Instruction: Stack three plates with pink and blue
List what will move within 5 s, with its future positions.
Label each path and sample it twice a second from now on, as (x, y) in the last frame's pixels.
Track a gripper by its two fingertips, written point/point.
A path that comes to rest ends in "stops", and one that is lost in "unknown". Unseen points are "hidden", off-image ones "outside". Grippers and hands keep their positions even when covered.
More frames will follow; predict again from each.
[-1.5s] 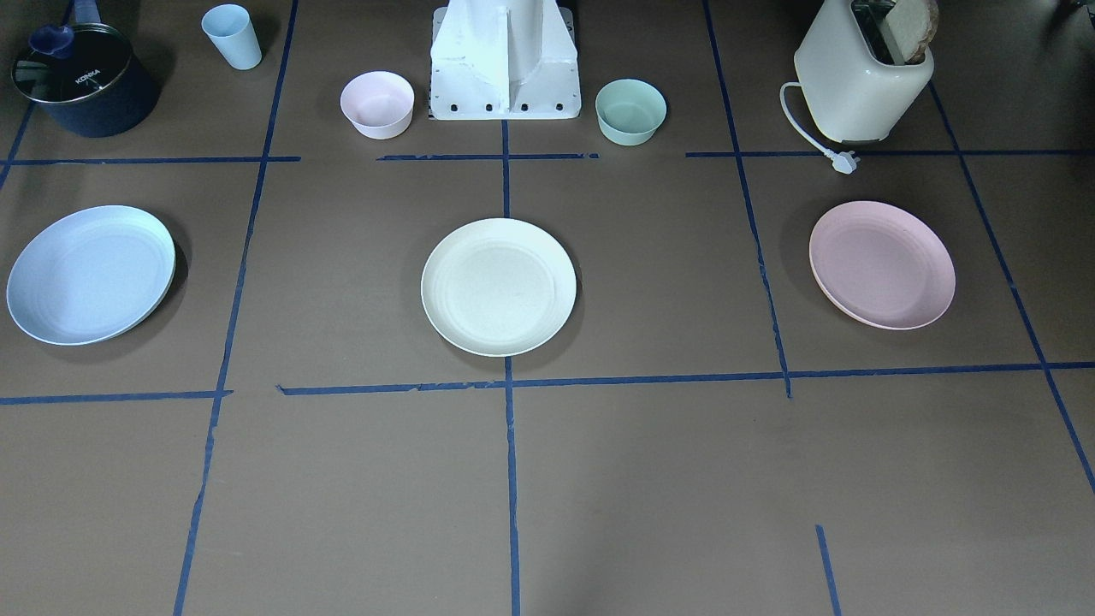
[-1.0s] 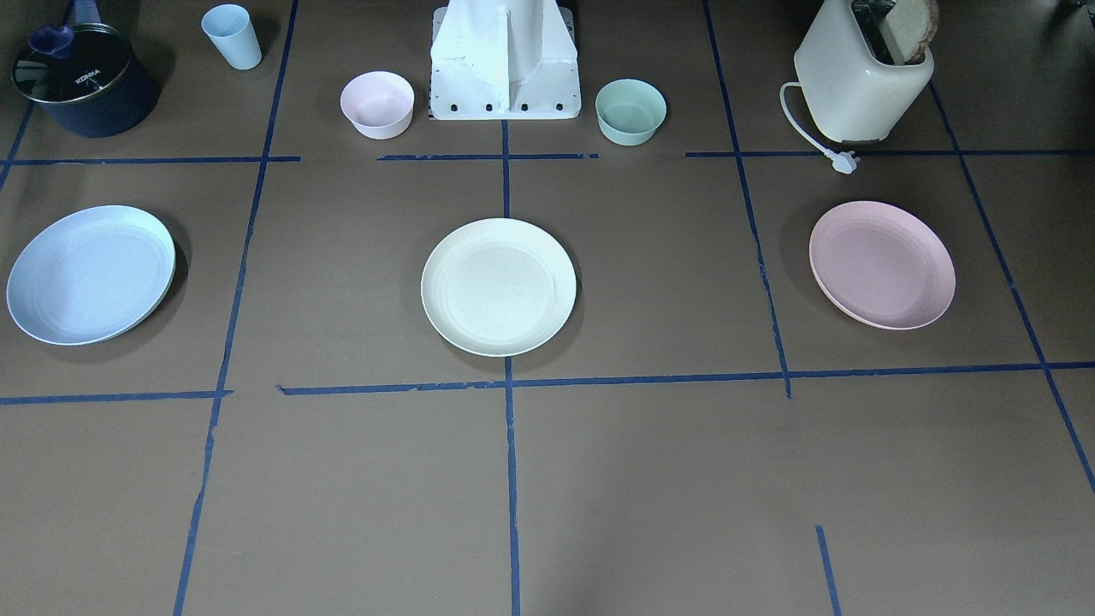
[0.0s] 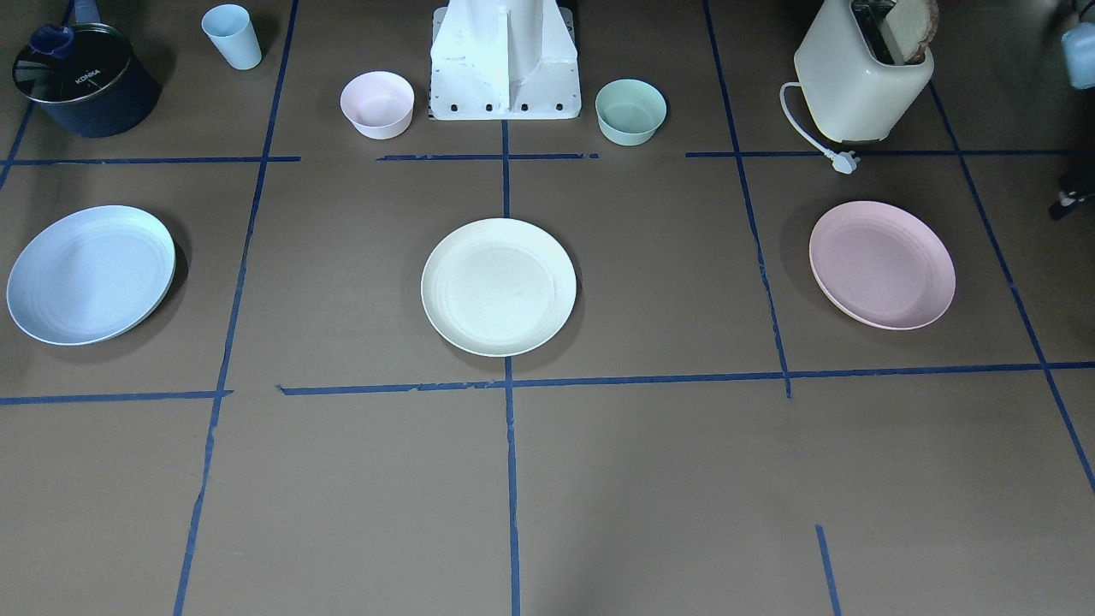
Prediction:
pink plate: (881, 264) (883, 264) (884, 264) (842, 269) (758, 280) (673, 291) (587, 292) (503, 279) (500, 282) stops
robot's left gripper: outside/(1054, 216) (1006, 263)/(954, 261) (954, 264)/(924, 264) (924, 256)/(917, 256) (872, 262)/(870, 262) (743, 279)/(741, 279) (614, 279)/(612, 279) (573, 265)/(570, 265) (585, 263)/(560, 264) (724, 268)/(666, 262) (967, 226)/(897, 212)

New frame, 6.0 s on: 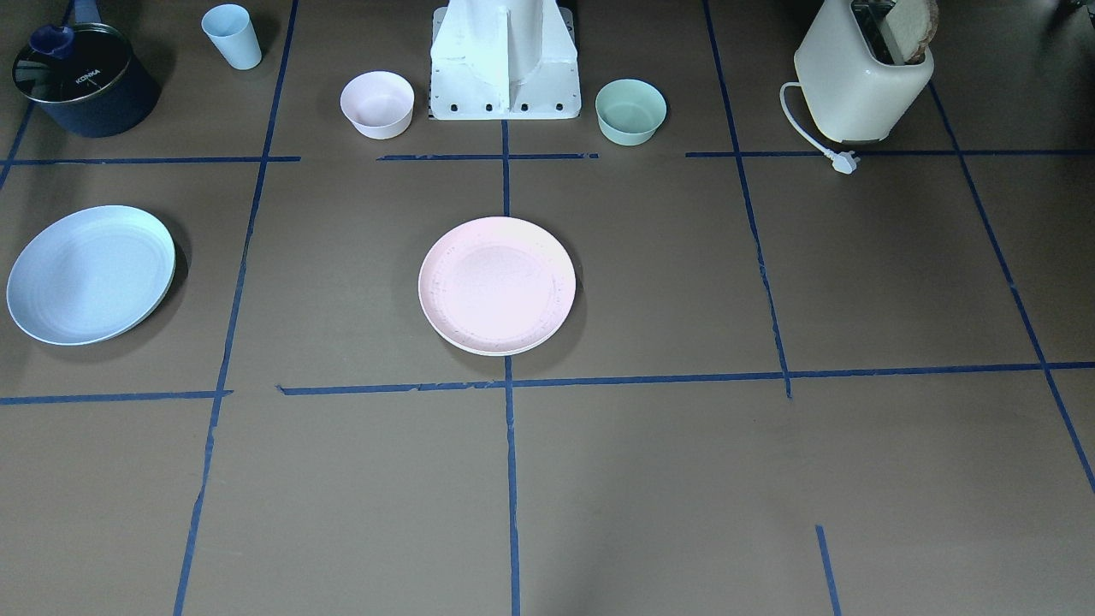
light blue plate: (91, 274) (90, 275) (90, 276) (89, 277) (133, 267) (253, 269) (388, 273) (480, 277) (489, 281) stops
robot's right gripper: outside (1, 284)/outside (29, 292)/outside (20, 296)/(16, 296) (53, 279)/(51, 280) (167, 290)/(165, 290) (329, 267)/(326, 267) (413, 270)/(411, 270) (425, 270)/(410, 270) (388, 287)/(332, 284) (174, 328)/(101, 335)

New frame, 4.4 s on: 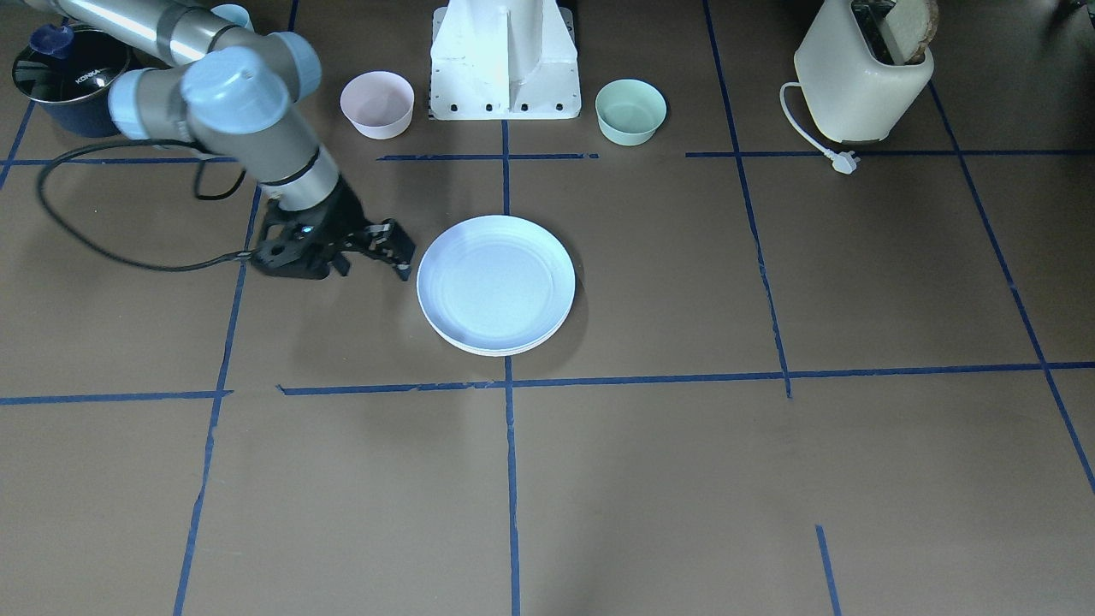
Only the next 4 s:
robot's right gripper: (401, 282)/(347, 279) (206, 326)/(134, 331) outside outside stops

